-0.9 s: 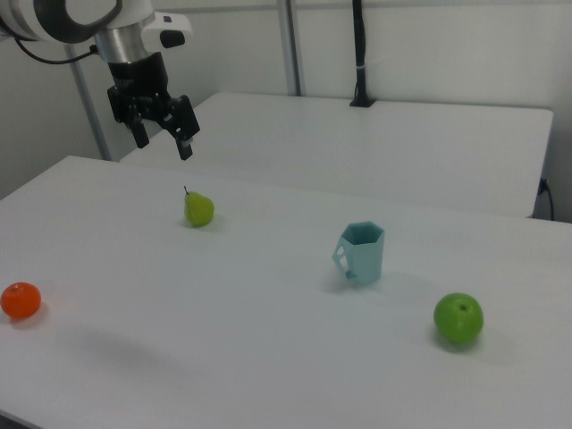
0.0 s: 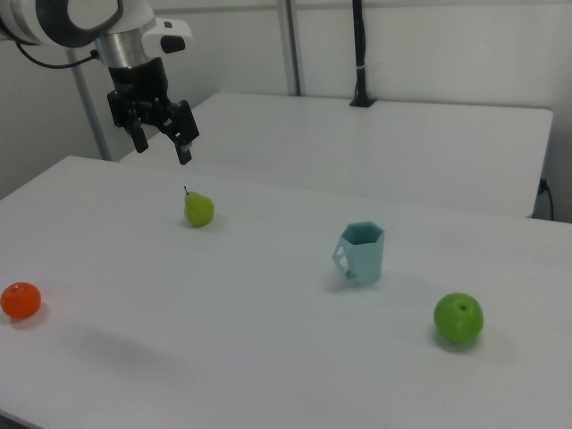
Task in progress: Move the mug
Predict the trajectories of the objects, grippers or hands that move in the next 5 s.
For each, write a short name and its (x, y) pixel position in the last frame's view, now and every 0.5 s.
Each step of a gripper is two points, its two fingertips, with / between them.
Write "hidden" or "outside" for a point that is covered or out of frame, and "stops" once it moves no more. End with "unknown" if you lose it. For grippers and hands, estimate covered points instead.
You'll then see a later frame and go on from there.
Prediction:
light blue hexagonal mug: (360, 254) (360, 254) (360, 254) (360, 254) (360, 254) (360, 254) (360, 254) (360, 254) (361, 249) (363, 240) (346, 219)
gripper: (185, 162)/(146, 152) (187, 164)/(148, 153) (217, 169)/(182, 156) (278, 192)/(250, 172) (322, 234)/(295, 215) (341, 266)/(315, 248) (352, 276)/(325, 258) (356, 279)/(335, 266) (350, 279)/(343, 275) (350, 278)/(344, 274) (353, 247)/(347, 244)

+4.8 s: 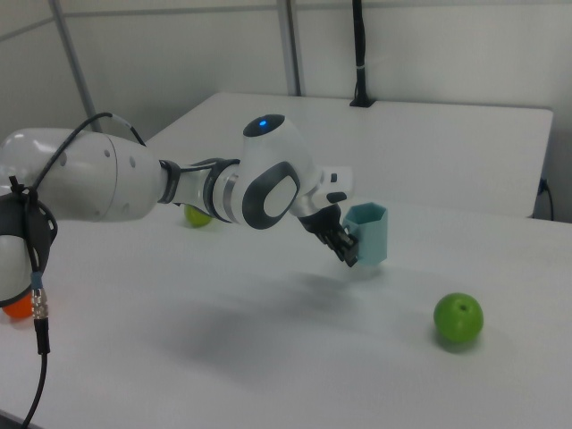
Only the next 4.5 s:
light blue hexagonal mug: (364, 235) (323, 197) (285, 186) (253, 230) (221, 273) (207, 294) (209, 296) stops
gripper: (353, 264)/(346, 260) (333, 217)/(326, 213) (251, 210)/(243, 207) (192, 267)/(182, 265) (192, 317)/(183, 315) (203, 325)/(194, 323) (203, 335)/(187, 331) (211, 326)/(170, 317) (184, 240)/(144, 230) (170, 179)/(134, 166)

